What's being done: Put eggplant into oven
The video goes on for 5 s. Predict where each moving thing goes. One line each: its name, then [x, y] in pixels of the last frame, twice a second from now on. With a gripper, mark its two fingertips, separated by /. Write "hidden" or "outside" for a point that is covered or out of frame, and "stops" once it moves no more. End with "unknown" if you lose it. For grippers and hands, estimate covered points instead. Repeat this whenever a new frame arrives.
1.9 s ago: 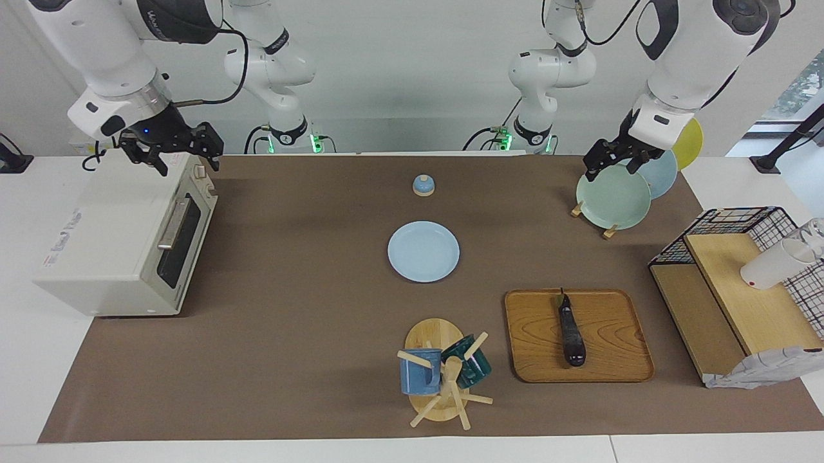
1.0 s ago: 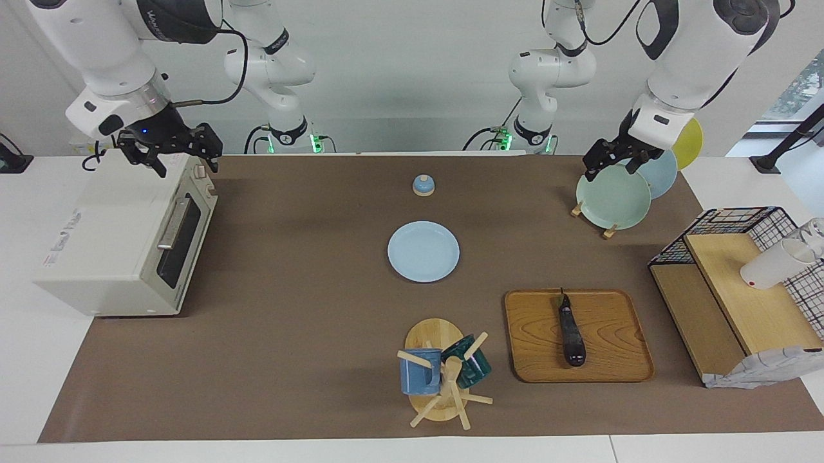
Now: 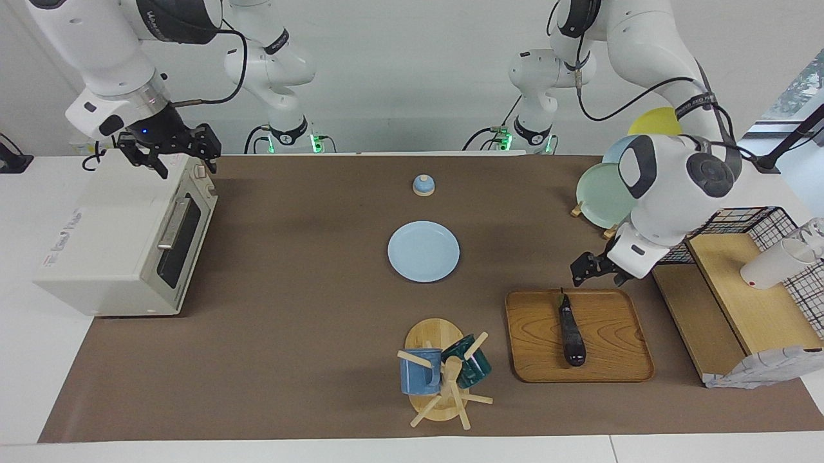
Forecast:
dark purple eggplant: [572, 332] [572, 332] [572, 332] [571, 331] [558, 317] [506, 257] [436, 234] [421, 235] [421, 240] stops
oven door with glass window: [182, 242] [182, 242] [182, 242] [182, 242] [182, 242] [182, 242] [183, 242] [195, 242] [210, 249] [220, 256] [223, 259]
robot's left gripper: [580, 277]/[618, 275] [565, 320]/[602, 323] [557, 325]/[594, 330] [562, 328]/[579, 330] [555, 319]/[567, 320] [506, 252]/[519, 252] [427, 237]/[438, 236] [411, 239]/[421, 239] [415, 243]/[435, 242] [491, 248]/[527, 240] [573, 233]/[610, 227]
robot's right gripper: [165, 174]/[212, 170] [181, 187]/[191, 185] [186, 200]/[186, 200] [180, 216]/[180, 216] [182, 218]/[182, 218] [178, 220]/[179, 220] [182, 222]/[182, 222] [226, 236]/[226, 236] [246, 255]/[246, 255] [259, 268]/[259, 268] [265, 270]/[265, 270]

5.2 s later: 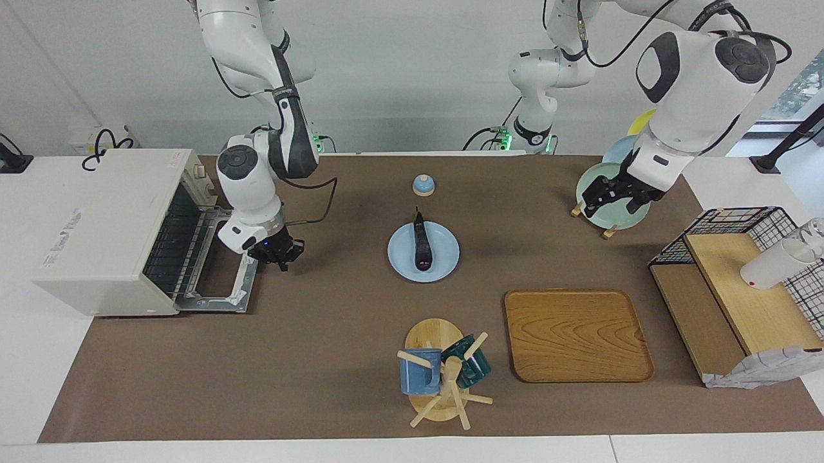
dark purple eggplant: [422, 243] [422, 243] [422, 243] [422, 243] [423, 243] [417, 240] [384, 237] [307, 236] [227, 241] [184, 249] [170, 250]
light blue plate: [424, 251] [424, 251] [424, 251] [424, 251] [424, 250] [418, 243] [385, 238] [310, 234] [233, 236] [192, 244] [178, 247]
robot's left gripper: [590, 217]/[628, 213] [581, 189]/[620, 185] [582, 170]/[623, 167] [586, 174]/[627, 171] stops
robot's right gripper: [282, 269]/[282, 269] [333, 247]/[348, 247] [424, 233]/[436, 233] [454, 244]/[464, 243] [450, 242]/[460, 241] [448, 240]/[450, 240] [420, 232]/[421, 232] [347, 233]/[348, 233] [273, 234]/[274, 234] [231, 240]/[231, 240] [213, 239]/[214, 239]

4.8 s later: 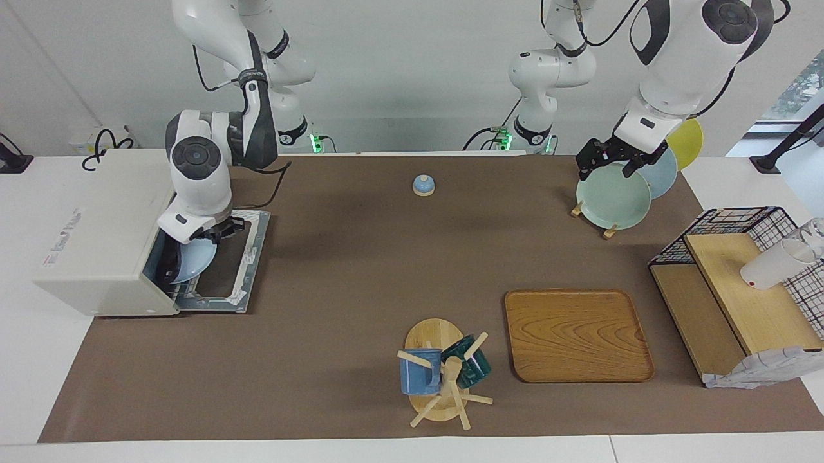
dark purple eggplant: [170, 252] [169, 247] [169, 244] [169, 244] [169, 244] [169, 244] [169, 244] [166, 244] [156, 243] hidden hidden
light blue plate: [179, 248] [177, 245] [175, 243] [175, 243] [175, 243] [175, 243] [175, 243] [173, 242] [161, 239] [153, 238] [150, 238]
oven door with glass window: [224, 260] [224, 260] [224, 260] [224, 260] [224, 260] [224, 260] [224, 260] [222, 258] [210, 249] [190, 242] [182, 242]
robot's right gripper: [215, 241]/[216, 241] [212, 239]/[213, 239] [210, 237]/[216, 237] [241, 252]/[241, 252] [268, 270]/[268, 270] [271, 268]/[271, 268] [265, 268]/[265, 268] [259, 264]/[259, 264] [237, 248]/[238, 248] [195, 231]/[196, 231] [179, 214]/[180, 214]

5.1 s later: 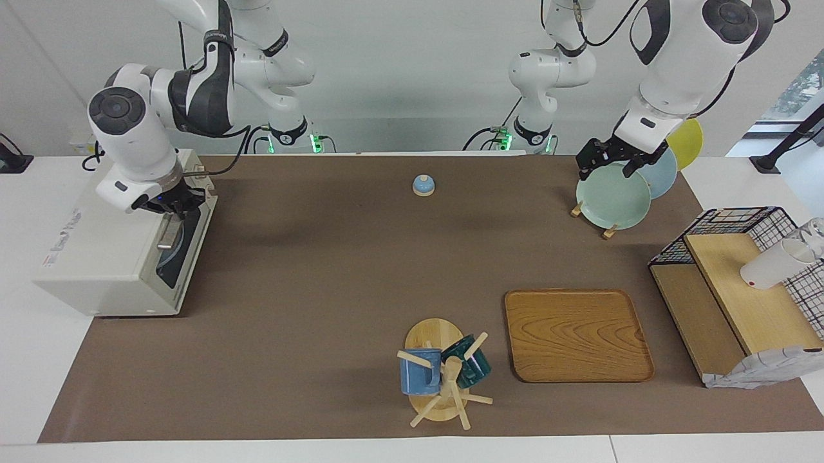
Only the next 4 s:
robot's right gripper: [179, 212]/[179, 212] [178, 181]/[179, 181] [179, 184]/[189, 183] [157, 181]/[203, 178] [166, 172]/[215, 170] stops

